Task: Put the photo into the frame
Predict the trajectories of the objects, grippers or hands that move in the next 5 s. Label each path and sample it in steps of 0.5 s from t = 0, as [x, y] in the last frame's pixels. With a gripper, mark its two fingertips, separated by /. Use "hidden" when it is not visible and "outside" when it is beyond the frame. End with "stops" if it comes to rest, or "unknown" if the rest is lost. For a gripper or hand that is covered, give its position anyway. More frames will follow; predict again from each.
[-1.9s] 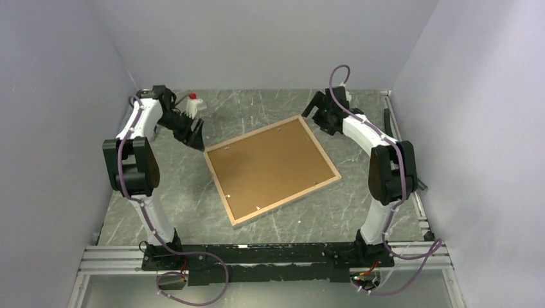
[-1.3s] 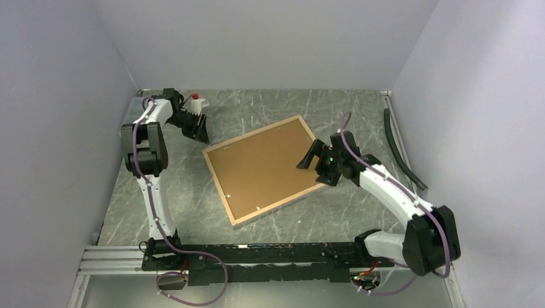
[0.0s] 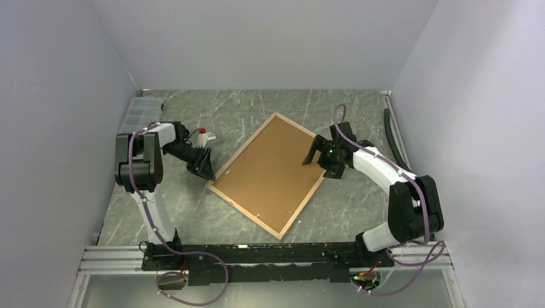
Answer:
robot's left gripper: [211, 179]/[215, 179] [214, 170]/[216, 170] [215, 172]/[217, 172] [215, 173]/[219, 173] [217, 174]/[219, 174] [218, 175]/[219, 174] [218, 175]/[219, 174] [218, 174]/[219, 174] [210, 169]/[214, 169] [213, 175]/[216, 175] [225, 188]/[226, 189]
robot's right gripper: [304, 163]/[324, 174] [267, 168]/[285, 174] [227, 168]/[243, 173] [219, 169]/[233, 175] [219, 170]/[232, 175] [217, 169]/[229, 174] [215, 167]/[227, 172] [214, 166]/[227, 170] [273, 158]/[290, 169] [308, 180]/[327, 194] [299, 158]/[317, 170]

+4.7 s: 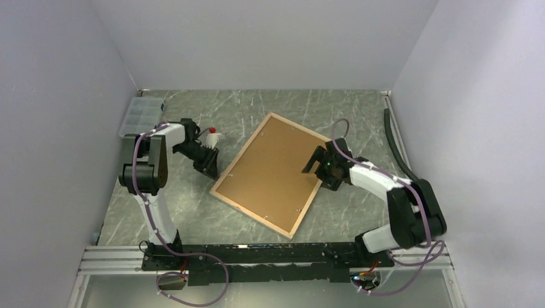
wooden picture frame with photo: [278, 170] [271, 179] stops
robot's left gripper: [217, 179]/[219, 179] [225, 198]/[227, 200] [212, 161]/[216, 161] [223, 171]/[225, 170] stops
robot's right gripper: [303, 171]/[321, 184] [295, 153]/[314, 165] [287, 139]/[305, 150] [243, 142]/[260, 148] [227, 150]/[241, 155] [221, 152]/[234, 156] [220, 152]/[231, 156] [218, 153]/[229, 158] stops

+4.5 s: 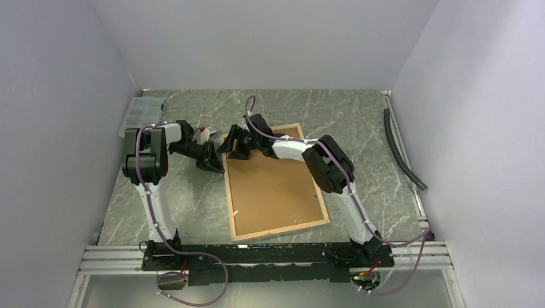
wooden picture frame with photo: [271, 179] [270, 178] [268, 178] [268, 178] [268, 178] [269, 173] [269, 168] [269, 167] [271, 167] [276, 165] [278, 166]
robot's left gripper: [224, 172]/[225, 171] [223, 172]/[223, 171] [215, 165]/[217, 164] [215, 179]/[217, 178] [222, 191]/[223, 191] [238, 202]/[242, 204] [222, 165]/[231, 169] [202, 152]/[208, 152] [209, 163]/[209, 163] [216, 183]/[217, 183] [215, 171]/[219, 170]
robot's right gripper: [218, 152]/[228, 157] [216, 152]/[226, 158] [219, 152]/[233, 160] [299, 122]/[315, 135] [287, 134]/[303, 146] [260, 115]/[277, 124] [274, 121]/[291, 130] [305, 156]/[324, 168] [306, 180]/[324, 194] [317, 158]/[334, 172] [283, 145]/[302, 155]

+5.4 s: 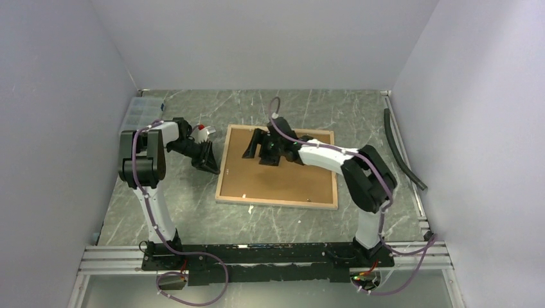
robot's left gripper: [218, 172]/[220, 172] [220, 172]/[220, 172] [220, 172]/[220, 172] [220, 172]/[220, 172] [220, 172]/[220, 172] [217, 170]/[218, 170] [198, 154]/[210, 152] [181, 154]/[194, 152] [175, 152]/[188, 151] [179, 169]/[193, 182] [179, 167]/[189, 192]
robot's right gripper: [244, 156]/[260, 162] [221, 164]/[235, 169] [217, 164]/[230, 169] [215, 164]/[228, 170] [214, 164]/[226, 170] [219, 163]/[235, 166] [260, 193]/[272, 185] [266, 205]/[275, 196] [266, 205]/[270, 199] [244, 190]/[245, 189] [237, 184]/[243, 178]

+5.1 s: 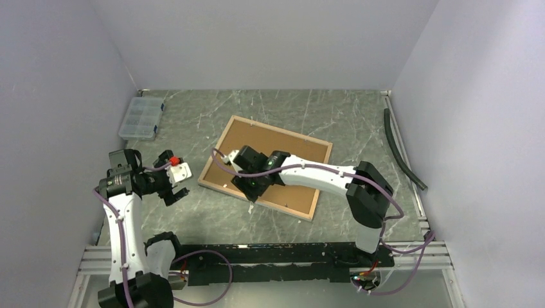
wooden picture frame with photo: [268, 164] [268, 164] [268, 164] [265, 163] [263, 164] [262, 164] [258, 163] [251, 160] [246, 156] [239, 149] [246, 132]
robot's left gripper: [180, 166]/[189, 190] [182, 167]/[191, 190] [187, 165]/[196, 186] [203, 171]/[206, 196] [211, 167]/[209, 189] [220, 163]/[216, 177] [218, 161]/[217, 165] [214, 156]/[213, 161] [212, 154]/[212, 159] [211, 137]/[212, 153] [189, 114]/[200, 142]
robot's right gripper: [249, 198]/[256, 190] [251, 202]/[259, 193] [253, 200]/[255, 196] [243, 193]/[246, 190] [239, 187]/[241, 185] [236, 183]/[239, 181] [235, 181]/[249, 169] [253, 188]/[266, 166] [259, 176]/[267, 161] [259, 164]/[262, 158] [255, 148]/[259, 143]

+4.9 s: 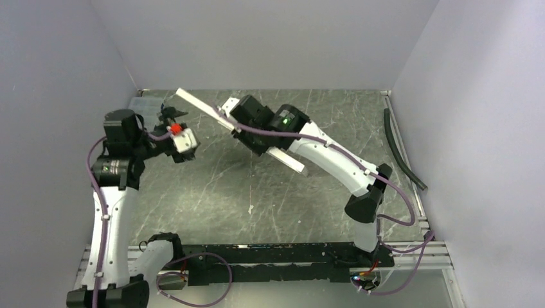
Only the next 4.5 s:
wooden picture frame with photo: [243, 134] [277, 117] [261, 134] [261, 155] [261, 161] stops
robot's left gripper: [188, 114]/[200, 142] [177, 116]/[192, 134] [183, 127]/[197, 142] [185, 140]/[199, 152] [186, 146]/[200, 156] [183, 145]/[199, 153] [175, 143]/[194, 148] [182, 157]/[199, 157] [179, 156]/[197, 157] [176, 153]/[197, 154]
robot's right gripper: [255, 148]/[260, 142] [281, 110]/[286, 110] [282, 130]/[285, 132] [287, 166]/[291, 168] [290, 175]/[298, 179] [295, 165]/[314, 172] [333, 135]/[357, 143] [360, 147]/[382, 159] [363, 150]/[384, 161] [356, 149]/[378, 156]

